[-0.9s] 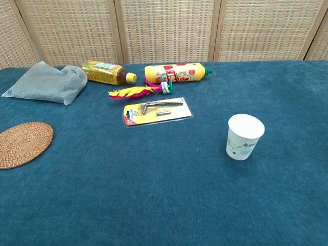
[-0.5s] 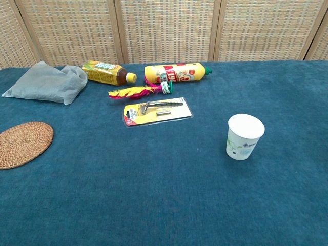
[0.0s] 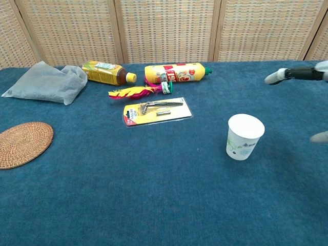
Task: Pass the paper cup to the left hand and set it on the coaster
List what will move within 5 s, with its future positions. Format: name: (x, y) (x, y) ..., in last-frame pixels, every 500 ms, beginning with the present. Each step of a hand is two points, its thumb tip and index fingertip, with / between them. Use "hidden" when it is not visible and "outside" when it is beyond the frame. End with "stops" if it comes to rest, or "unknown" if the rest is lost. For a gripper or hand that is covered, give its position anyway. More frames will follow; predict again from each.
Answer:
white paper cup: (244, 137) (245, 137) (239, 133) (202, 111) (146, 114) (139, 125) (135, 132) (135, 132) (135, 132) (135, 132) (129, 130)
left robot hand: outside outside outside outside outside outside outside outside (51, 124)/(93, 67) (117, 136)/(162, 92) (121, 137)/(144, 112)
right robot hand: (311, 139)/(265, 81) (264, 148)/(233, 115) (246, 144)/(227, 116) (207, 121)/(193, 93) (150, 122)/(140, 94) (144, 132)/(131, 97) (172, 125)/(151, 84) (263, 104)/(239, 58) (327, 103)/(312, 52) outside outside

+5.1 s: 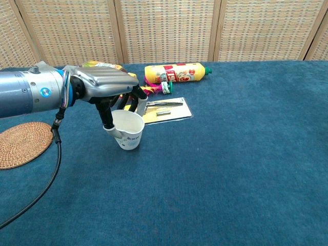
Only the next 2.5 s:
white paper cup: (127, 129) (49, 108) (8, 127) (9, 129) stops
left robot hand: (121, 137)/(139, 116) (43, 112)/(60, 92) (0, 131)/(14, 109) (0, 136)/(28, 113) outside outside

